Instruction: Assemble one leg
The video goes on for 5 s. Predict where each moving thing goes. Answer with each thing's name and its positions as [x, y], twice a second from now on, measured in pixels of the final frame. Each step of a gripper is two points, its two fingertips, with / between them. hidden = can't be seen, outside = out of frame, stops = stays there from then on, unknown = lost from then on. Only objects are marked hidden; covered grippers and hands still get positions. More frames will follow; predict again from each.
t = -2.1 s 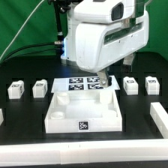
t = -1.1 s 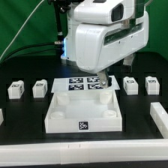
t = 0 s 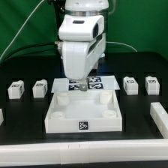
white square tabletop: [84, 112] [84, 112] [84, 112] [84, 112] [85, 110] [83, 110] [85, 110] [107, 115] [123, 122] [124, 125] [124, 125]
gripper: [85, 88]/[93, 77] [88, 89]/[88, 77] [89, 94]/[88, 82] [90, 100]/[90, 87] [90, 96]/[90, 91] [90, 94]/[90, 93] [90, 94]/[90, 93] [113, 99]/[112, 98] [121, 104]/[121, 103] [123, 107]/[123, 105] [124, 113]/[121, 100]

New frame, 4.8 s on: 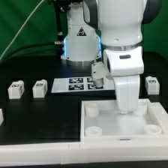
gripper: [124, 111]/[121, 102] [125, 114]/[121, 99] [126, 99]/[124, 86] [122, 83]/[123, 74] [115, 83]/[129, 74] [121, 78]/[146, 75] [140, 77]/[165, 75] [145, 77]/outside [138, 75]/[162, 74] [144, 77]/[166, 77] [145, 81]/outside

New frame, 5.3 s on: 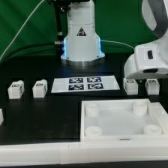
white table leg with tags: [153, 86] [153, 86] [153, 86] [153, 86] [153, 86] [149, 76] [144, 66] [145, 66] [147, 66] [146, 66] [146, 70]
gripper: [146, 81]/outside [144, 83]/[166, 82] [142, 87]/[165, 86] [143, 88]/[165, 87] [148, 88]/[158, 87] [146, 82]/[157, 82] [136, 62]/[147, 62] [141, 66]/[152, 66] [142, 65]/[154, 64] [140, 65]/[152, 64] [134, 71]/[148, 69]

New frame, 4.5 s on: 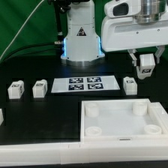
white table leg with tags: [146, 66] [146, 70] [147, 74] [145, 80] [142, 88] [142, 94] [147, 99] [157, 103] [159, 106] [157, 108] [156, 112]
gripper: [140, 65]/[152, 64] [134, 71]/[148, 69] [141, 72]/[155, 69] [133, 76]/[147, 74] [135, 85]/[151, 83] [133, 90]/[148, 88] [137, 94]/[152, 92] [151, 98]/[165, 95] [153, 99]/[166, 96] [149, 100]/[163, 98] [149, 107]/[163, 104]

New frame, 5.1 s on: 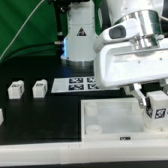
white table leg with tags: [156, 113] [153, 113] stops
gripper: [149, 107]/[163, 104] [145, 107]/[166, 103] [139, 108]/outside [135, 94]/[166, 89] [139, 95]/outside [139, 98]/outside [138, 100]/outside [133, 105]/[164, 95] [144, 103]/[158, 98] [144, 102]/[159, 98] [144, 101]/[160, 101]

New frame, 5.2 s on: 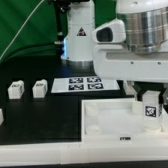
gripper: [144, 100]/[160, 102] [146, 99]/[162, 103] [137, 101]/outside [138, 105]/outside [139, 108]/[166, 97] [147, 105]/[159, 100] [145, 105]/[160, 102] [145, 103]/[161, 104] [147, 101]/[159, 106] [141, 99]/[166, 109] [136, 104]/outside

